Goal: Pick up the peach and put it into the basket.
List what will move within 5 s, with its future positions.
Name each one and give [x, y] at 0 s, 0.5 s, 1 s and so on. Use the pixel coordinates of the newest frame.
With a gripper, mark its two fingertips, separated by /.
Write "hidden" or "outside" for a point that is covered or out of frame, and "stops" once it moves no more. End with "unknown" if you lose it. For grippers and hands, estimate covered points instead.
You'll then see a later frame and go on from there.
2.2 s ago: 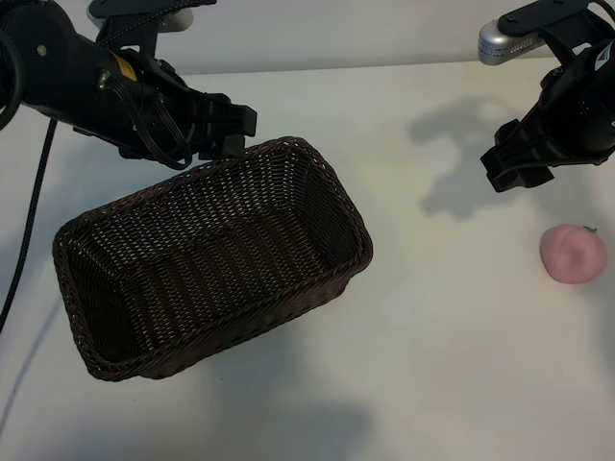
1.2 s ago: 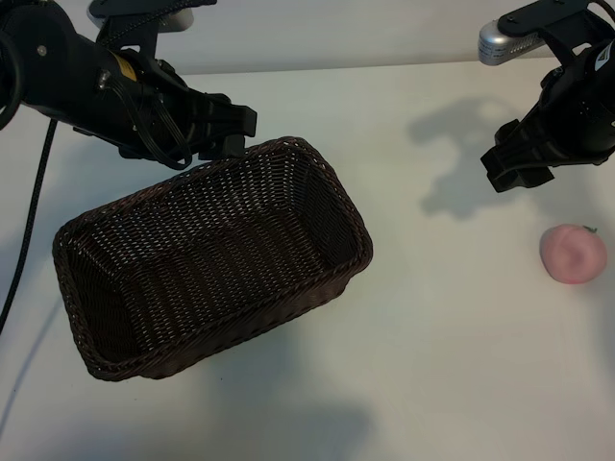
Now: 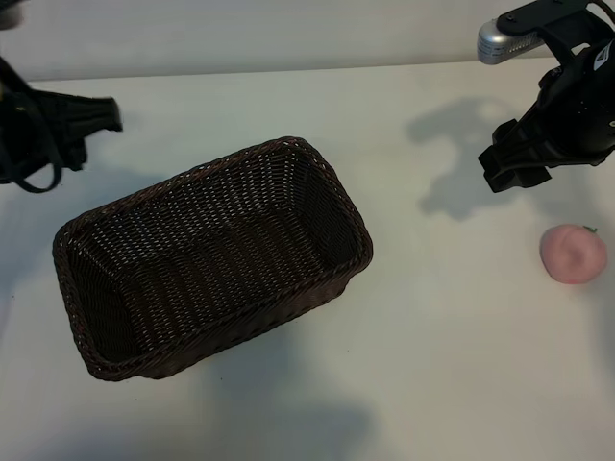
dark brown wicker basket: [212, 258] [212, 258] [212, 258] [212, 258] [212, 258] [212, 258] [211, 259] [211, 259] [213, 256] [219, 249] [229, 239]
robot's left gripper: [16, 166]/[79, 156] [13, 226]/[73, 210] [50, 264]/[104, 246] [59, 294]/[111, 275] [48, 294]/[102, 276] [54, 296]/[107, 278] [59, 330]/[109, 310] [71, 320]/[118, 299] [81, 325]/[125, 304] [96, 317]/[116, 307] [111, 285]/[123, 279]

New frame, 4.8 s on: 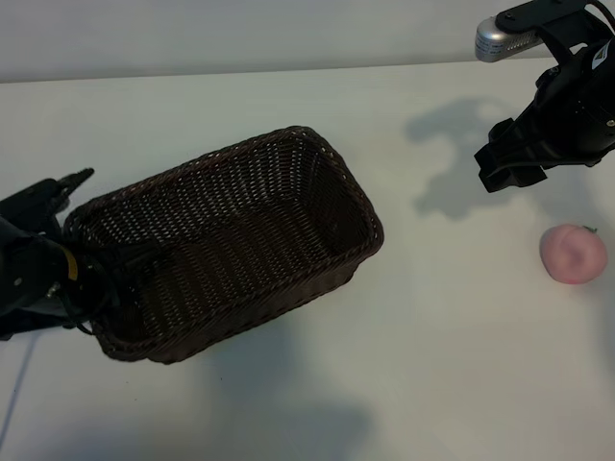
dark brown wicker basket: [222, 245] [239, 229] [256, 221] [254, 177] [287, 181] [322, 156] [327, 176] [328, 191] stops
robot's left gripper: [107, 301]/[123, 293] [116, 273]/[127, 266] [136, 262]/[148, 255] [122, 199]/[134, 194] [166, 185]/[178, 182] [203, 166]/[214, 162] [217, 184]/[228, 181] [220, 196]/[230, 193] [220, 196]/[231, 193] [202, 193]/[249, 179] [166, 154]/[217, 147]

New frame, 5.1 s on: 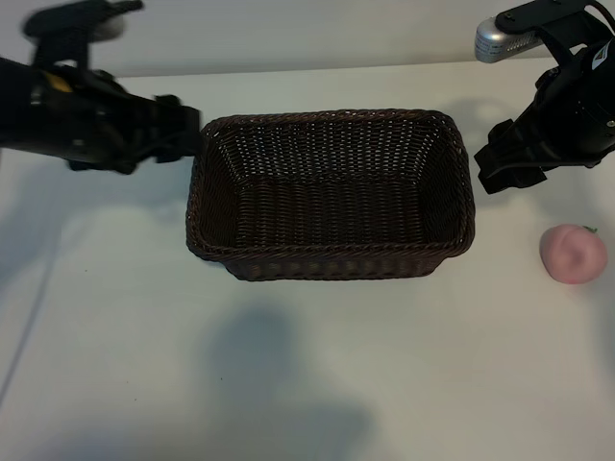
robot's left gripper: [151, 148]/[203, 143] [3, 113]/[69, 111] outside outside outside outside outside outside outside outside outside
robot's right gripper: [489, 182]/[535, 166] [489, 183]/[535, 166] [489, 183]/[535, 166] [489, 184]/[535, 167] [489, 184]/[535, 167] [489, 184]/[536, 168] [489, 186]/[535, 169] [493, 183]/[541, 168] [542, 173]/[596, 164] [579, 223]/outside [560, 227]/[609, 227]

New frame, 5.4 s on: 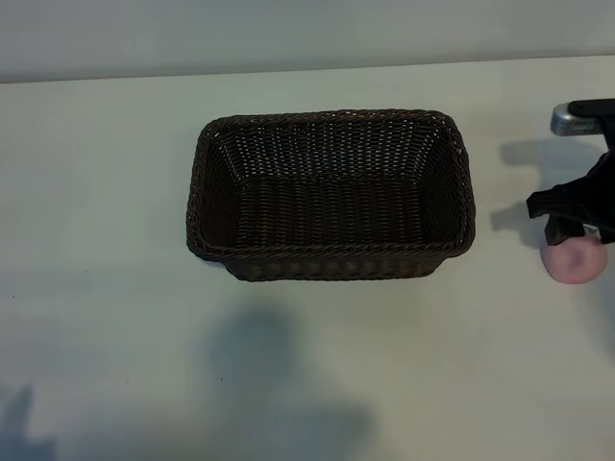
pink peach: [574, 254] [576, 245] [577, 236] [592, 191] [525, 153] [417, 166] [375, 191] [374, 211] [374, 222] stops
robot's right gripper: [554, 240]/[601, 240] [558, 258]/[587, 257] [571, 256]/[574, 256] [604, 169]/[607, 169] [542, 142]/[546, 142] [408, 151]/[411, 150] [372, 183]/[375, 182] [371, 201]/[374, 201] [353, 211]/[390, 198] [338, 188]/[381, 173] [343, 130]/[387, 117]

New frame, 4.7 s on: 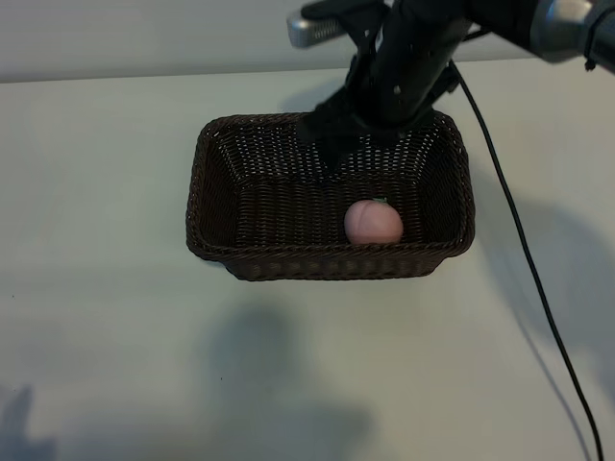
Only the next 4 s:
robot's right gripper: [330, 161]/[373, 146] [403, 108]/[447, 99] outside outside outside outside outside outside outside

